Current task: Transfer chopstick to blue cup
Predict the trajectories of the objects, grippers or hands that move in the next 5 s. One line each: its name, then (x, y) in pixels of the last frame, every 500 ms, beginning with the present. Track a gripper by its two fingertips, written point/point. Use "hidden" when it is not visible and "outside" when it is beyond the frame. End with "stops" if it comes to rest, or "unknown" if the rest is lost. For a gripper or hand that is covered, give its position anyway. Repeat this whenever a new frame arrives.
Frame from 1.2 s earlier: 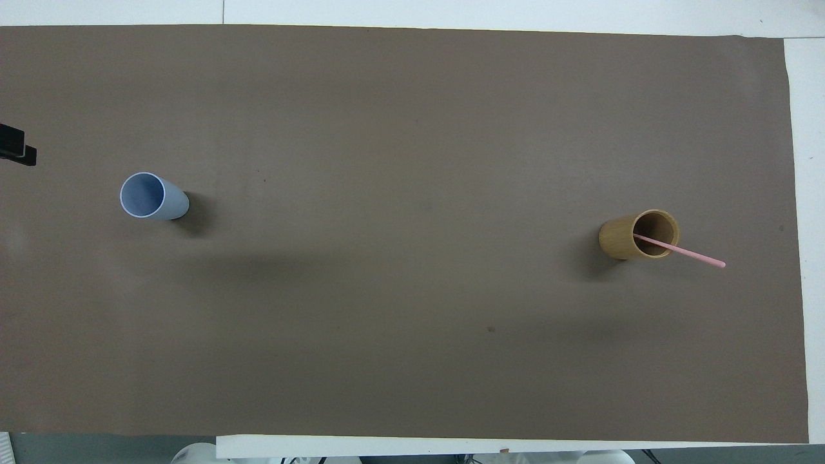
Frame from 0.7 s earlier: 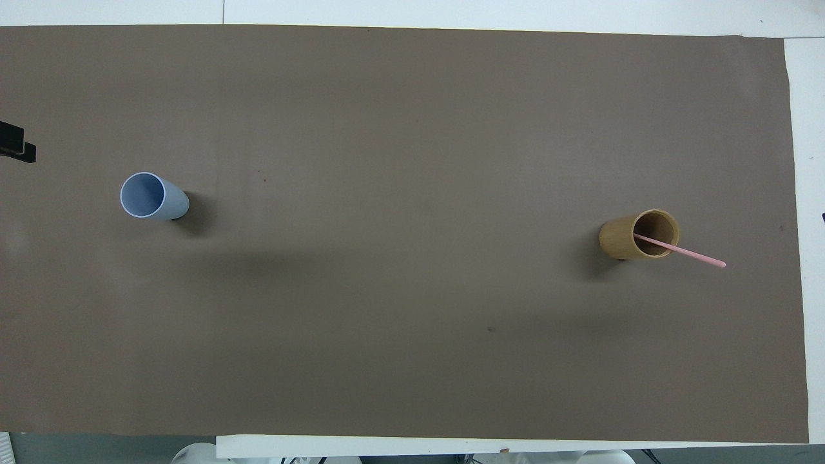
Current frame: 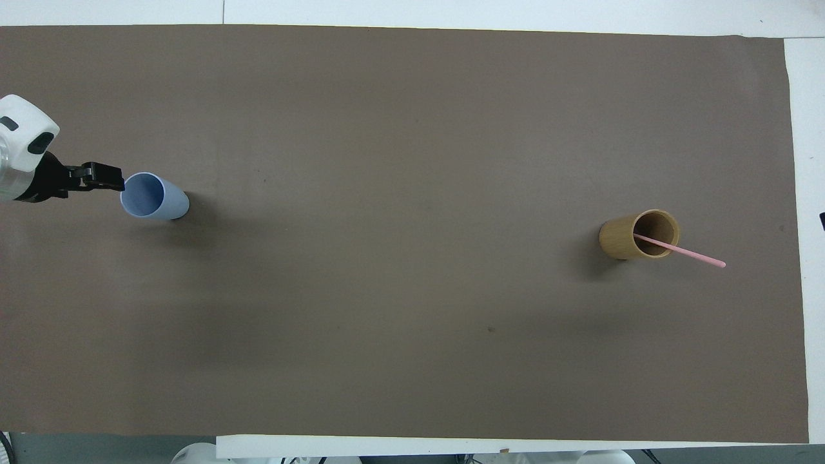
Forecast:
blue cup: (153, 196) (153, 196) (218, 184) (309, 188) (374, 210) stops
pink chopstick: (675, 249) (675, 249) (675, 249) (675, 249) (675, 249) (675, 249) (675, 249) (675, 249) (675, 248) (704, 249) (637, 239)
robot's left gripper: (116, 183)/(62, 190) (137, 199)/(105, 205) (171, 187)/(168, 188) (344, 207)/(341, 208) (354, 215)/(350, 217) (361, 191)/(319, 209) (237, 140)/(178, 168) (31, 136)/outside (57, 150)/outside stops
robot's right gripper: outside outside outside outside outside/(805, 219) (737, 222)/(685, 244) (693, 233)/(662, 265) (690, 244)/(672, 261) (683, 252)/(680, 255) (740, 258)/(737, 261) (718, 248)/(714, 253)

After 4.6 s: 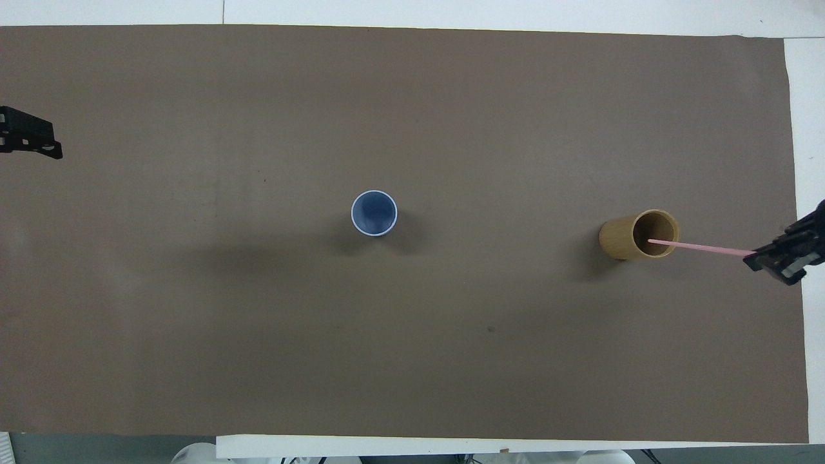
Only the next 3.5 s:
pink chopstick: (710, 249) (617, 236) (468, 232) (395, 229) (387, 229) (377, 234) stops
robot's right gripper: (761, 261)/(758, 265) (650, 246)/(646, 251) (436, 232)/(431, 235) (412, 240)/(407, 242) (406, 237)/(401, 239) (419, 222)/(386, 238) (494, 164)/(432, 185) (785, 150)/(705, 157)

